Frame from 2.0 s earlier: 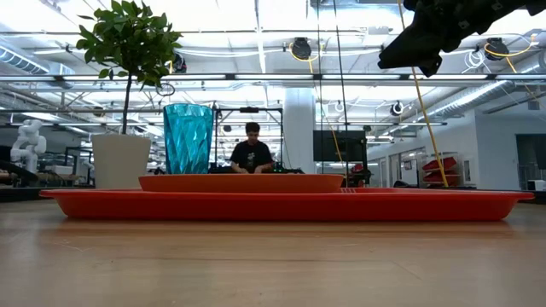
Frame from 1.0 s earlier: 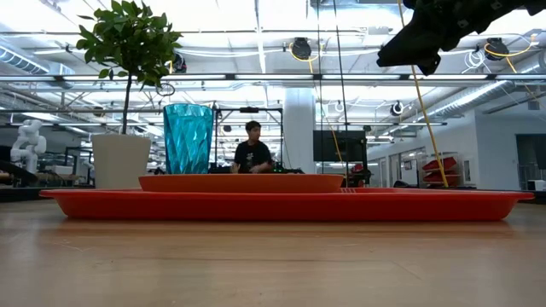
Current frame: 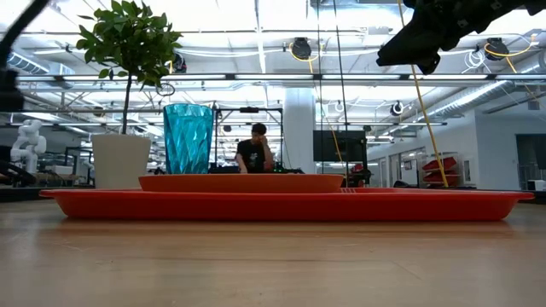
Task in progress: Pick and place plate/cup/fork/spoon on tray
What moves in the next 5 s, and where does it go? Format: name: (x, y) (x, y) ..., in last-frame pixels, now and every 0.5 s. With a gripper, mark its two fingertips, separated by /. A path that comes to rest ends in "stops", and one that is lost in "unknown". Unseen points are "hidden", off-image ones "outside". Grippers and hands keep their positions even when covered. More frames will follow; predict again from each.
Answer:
metal spoon with wooden handle: hidden hidden hidden (17, 111) (91, 56) (163, 41) (220, 61) (292, 48) (326, 38) (325, 39) (314, 44)
robot's left gripper: outside outside outside outside (99, 49)/(96, 47) (191, 51)/(191, 49) (227, 67)/(227, 66) (296, 58)/(296, 57) (340, 28)/(341, 28) (313, 55)/(312, 56) (312, 49)/(311, 50)
robot's right gripper: (379, 55)/(378, 61) (379, 55)/(378, 61) (379, 55)/(378, 61) (379, 54)/(378, 61) (374, 52)/(372, 58) (382, 8)/(374, 16) (356, 25)/(351, 30) (367, 25)/(362, 28) outside outside (354, 19)/(353, 15)

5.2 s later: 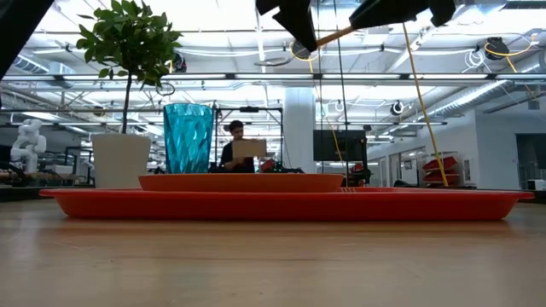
metal spoon with wooden handle: (310, 46) (317, 36) (320, 36) (320, 36) (320, 37) (319, 37) (320, 37) (320, 38) (321, 48) (360, 84) (384, 137)
robot's left gripper: (316, 42)/(315, 44) (322, 34)/(322, 35) (322, 34)/(322, 35) (321, 35)/(321, 37) (321, 35)/(321, 37) (321, 36)/(320, 37) (321, 36)/(321, 37) (321, 36)/(321, 37) (319, 35)/(318, 40) (277, 35)/(284, 43) outside/(249, 0)
robot's right gripper: (351, 29)/(350, 25) (347, 32)/(346, 27) (347, 31)/(346, 27) (344, 24)/(343, 21) (345, 30)/(343, 27) (344, 29)/(343, 26) (342, 23)/(340, 21) (342, 25)/(342, 24) (346, 32)/(345, 31) (376, 64)/(378, 63) (397, 117)/(400, 117)

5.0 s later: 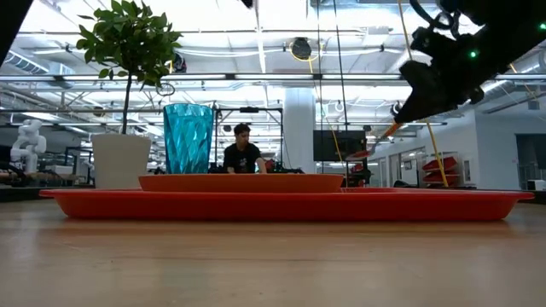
metal spoon with wooden handle: (384, 137) (392, 159) (398, 166) (404, 176) (403, 195) stops
robot's left gripper: outside/(249, 0) outside outside outside outside outside outside outside outside outside outside
robot's right gripper: (397, 117)/(400, 117) (407, 134)/(410, 135) (416, 142)/(419, 142) (425, 154)/(429, 155) (429, 168)/(434, 170) (388, 135)/(389, 135) (379, 131)/(379, 131) (379, 150)/(378, 150) (384, 152)/(387, 153) (371, 159)/(380, 165) (401, 177)/(411, 179)

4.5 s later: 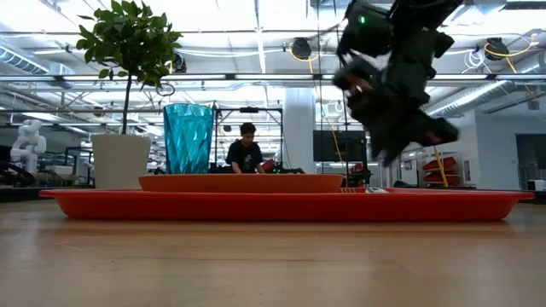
metal spoon with wooden handle: (403, 195) (403, 195) (403, 195) (403, 195) (403, 195) (404, 196) (409, 186) (420, 185) (414, 189) (413, 197) (411, 199)
robot's left gripper: outside outside outside stops
robot's right gripper: (371, 159)/(380, 165) (401, 177)/(411, 179) (394, 189)/(411, 191) (392, 205)/(407, 207) (397, 206)/(409, 207) (403, 206)/(409, 207) (409, 189)/(414, 190) (418, 188)/(425, 189) (414, 189)/(420, 190) (408, 202)/(414, 204) (403, 201)/(416, 205)

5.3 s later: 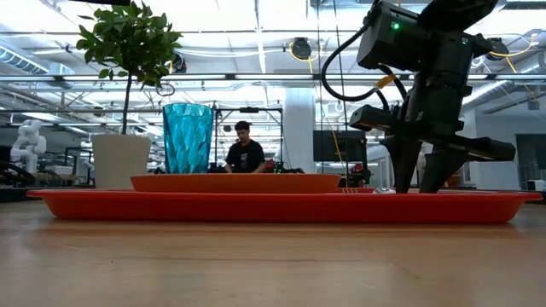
robot's right gripper: (401, 201)/(418, 205) (395, 187)/(412, 193) (403, 156)/(419, 162) (374, 139)/(388, 151) (393, 183)/(410, 192) (385, 180)/(402, 189) (388, 181)/(405, 190) (399, 178)/(418, 188) (397, 198)/(416, 209) (402, 198)/(421, 208) (379, 146)/(394, 158)

